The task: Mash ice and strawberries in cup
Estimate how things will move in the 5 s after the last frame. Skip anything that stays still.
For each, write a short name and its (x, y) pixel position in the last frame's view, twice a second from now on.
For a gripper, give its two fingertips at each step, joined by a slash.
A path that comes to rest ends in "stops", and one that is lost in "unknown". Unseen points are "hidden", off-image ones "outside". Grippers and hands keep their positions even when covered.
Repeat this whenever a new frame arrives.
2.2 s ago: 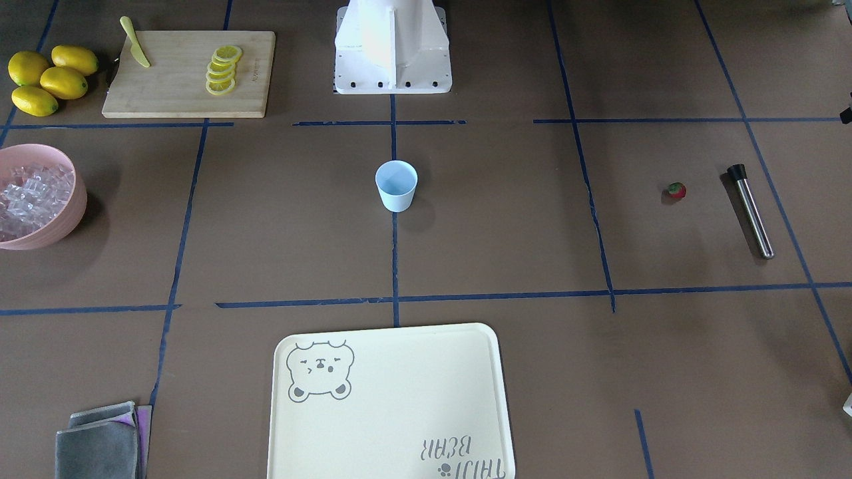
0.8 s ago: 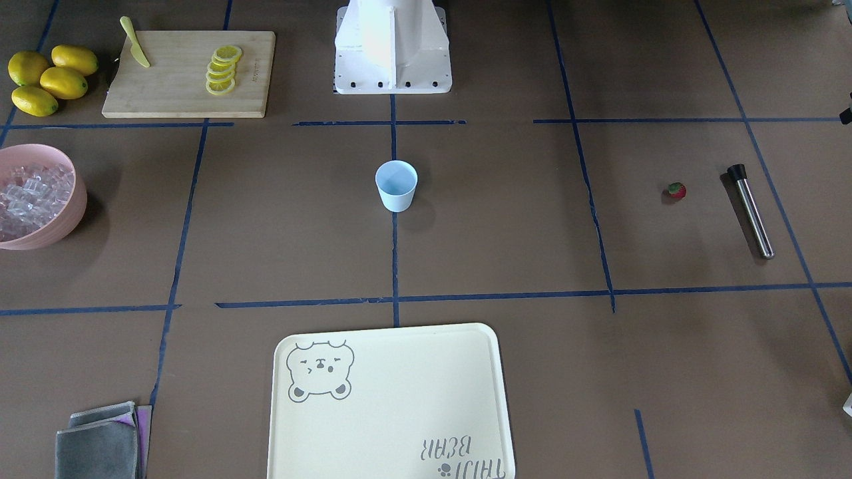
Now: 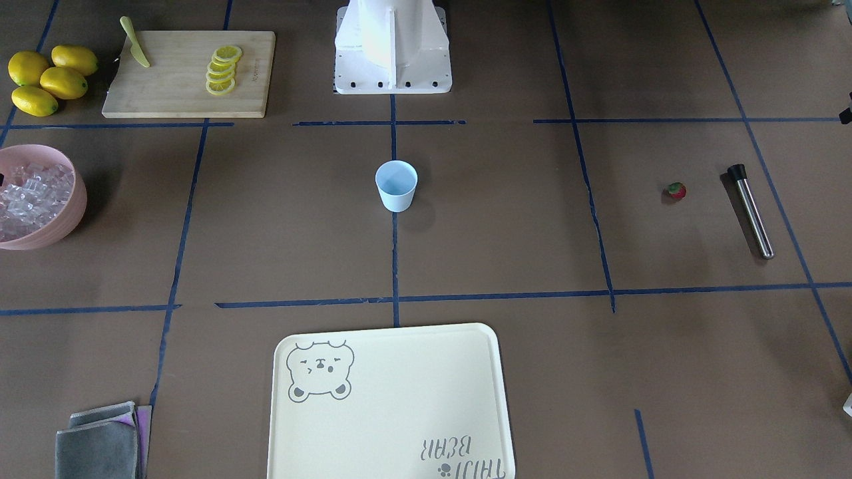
clear ice cube: (17, 210) (17, 210) (17, 210) (17, 210) (16, 209) (81, 211) (164, 214) (284, 185) (394, 157) (401, 165) hidden
robot's right gripper: (3, 184)/outside (33, 198)/outside (39, 206)/outside (41, 206)/(2, 213) (33, 210)/(18, 213) (27, 213)/(11, 216) (157, 218)/(141, 222) (321, 183)/(306, 184) (405, 159)/(391, 159) (407, 168)/(394, 167) (410, 171)/(384, 170)

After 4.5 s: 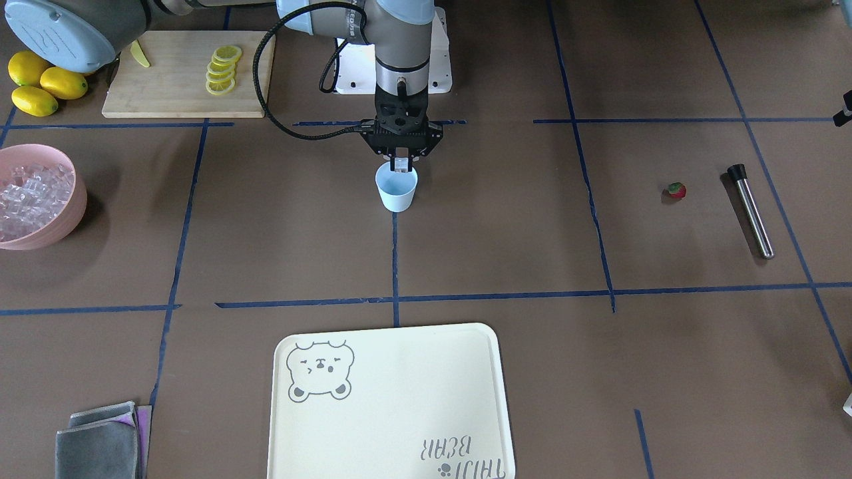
robot's right gripper: (407, 167)/(394, 167) (409, 171)/(385, 170) (404, 177)/(355, 175) (263, 184)/(206, 189) (113, 158)/(53, 160) (57, 153)/(6, 147) (45, 175)/(6, 169) (48, 177)/(14, 171) (53, 179)/(21, 172) (55, 182)/(25, 176) (54, 185)/(26, 180)

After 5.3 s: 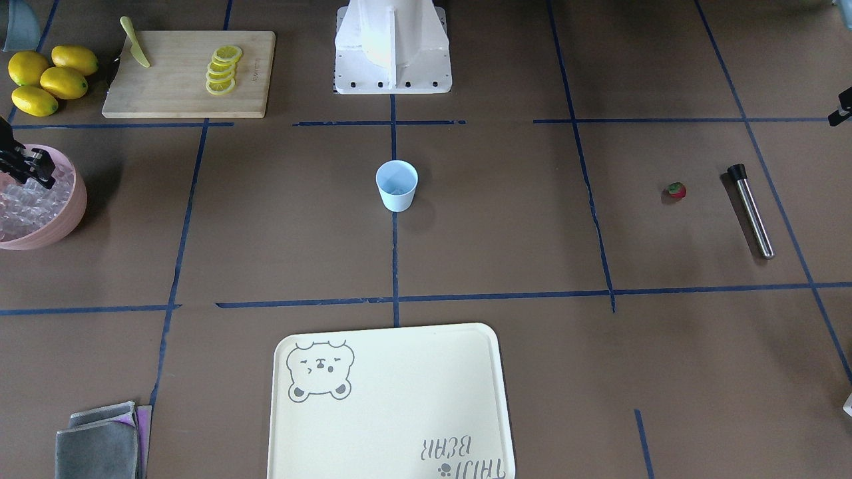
clear ice cube: (36, 185) (36, 177) (98, 171) (202, 166) (305, 161) (374, 163) (395, 169) hidden hidden hidden hidden
robot's left gripper: outside/(834, 122) outside/(831, 122) outside/(830, 122) outside/(830, 122) outside/(828, 122) outside/(825, 122) outside/(823, 122) outside/(821, 123) outside/(820, 123) stops
robot's right gripper: (53, 185)/(28, 180) (49, 182)/(37, 180) (76, 163)/(63, 163) (195, 159)/(182, 162) (320, 150)/(307, 152) (388, 157)/(376, 157) (402, 168)/(391, 168) (414, 163)/(377, 163) (401, 173)/(351, 173) (285, 193)/(230, 197) (135, 189)/(78, 189)

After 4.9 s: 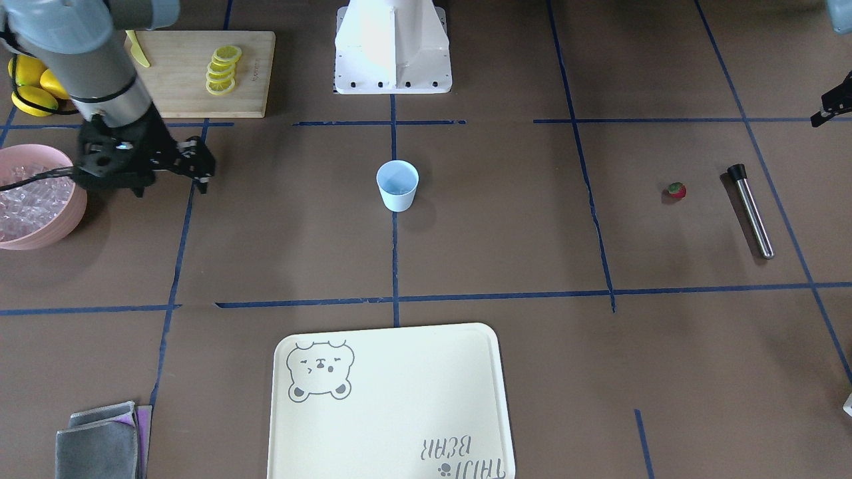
clear ice cube: (9, 193) (9, 193) (9, 193) (9, 193) (9, 193) (9, 193) (4, 194) (46, 200) (107, 204) (213, 187) (320, 170)
robot's right gripper: (163, 189)/(105, 191) (72, 185)/(16, 180) (50, 185)/outside (44, 192)/(0, 188) (39, 192)/outside (30, 192)/(7, 190) (15, 193)/(2, 192) (22, 194)/(8, 194) (135, 203)/(121, 206) (287, 174)/(275, 177) (378, 156)/(367, 158)

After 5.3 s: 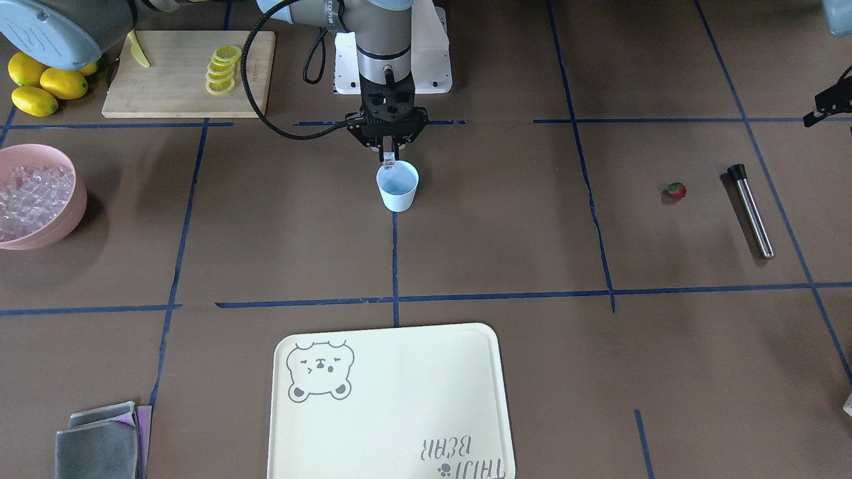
clear ice cube: (389, 160) (397, 167) (398, 173) (398, 180) (398, 186) stops
robot's left gripper: outside/(808, 123) outside/(809, 123) outside/(808, 123) outside/(808, 120) outside/(809, 120) outside/(810, 123) outside/(810, 128) outside/(811, 136) (828, 155)/(779, 139) (768, 159)/(721, 151) (734, 175)/(690, 169)
robot's right gripper: (394, 156)/(383, 158) (403, 163)/(392, 164) (414, 160)/(381, 162) (398, 176)/(347, 177) (236, 221)/(172, 229) outside outside outside outside stops

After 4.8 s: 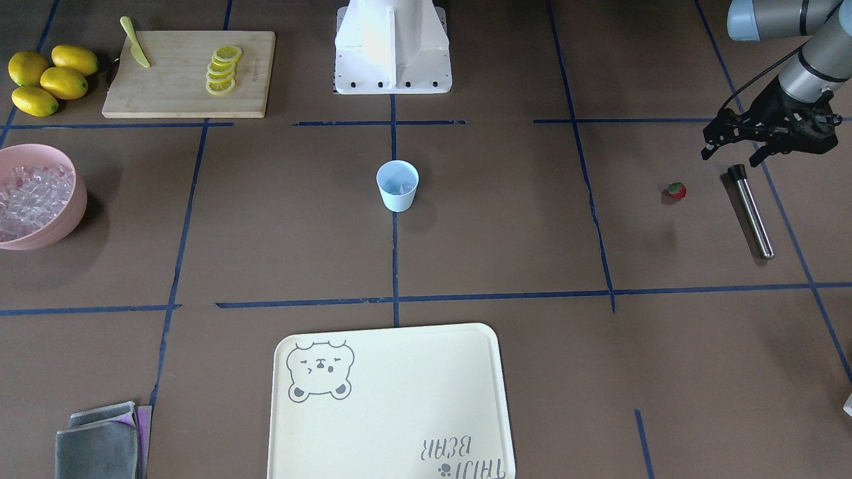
red strawberry: (676, 192) (676, 192) (676, 192) (676, 192) (629, 175) (578, 158) (526, 140) (477, 148) (429, 162) (394, 174) (391, 182)
robot's left gripper: (750, 164)/(705, 157) (716, 186)/(673, 181) (703, 191)/(661, 186) (694, 192)/(662, 188) (676, 189)/(661, 187) (638, 178)/(620, 175) (546, 145)/(527, 144) (445, 143)/(427, 144) (403, 155)/(385, 157) (410, 154)/(376, 155) (451, 151)/(402, 150)

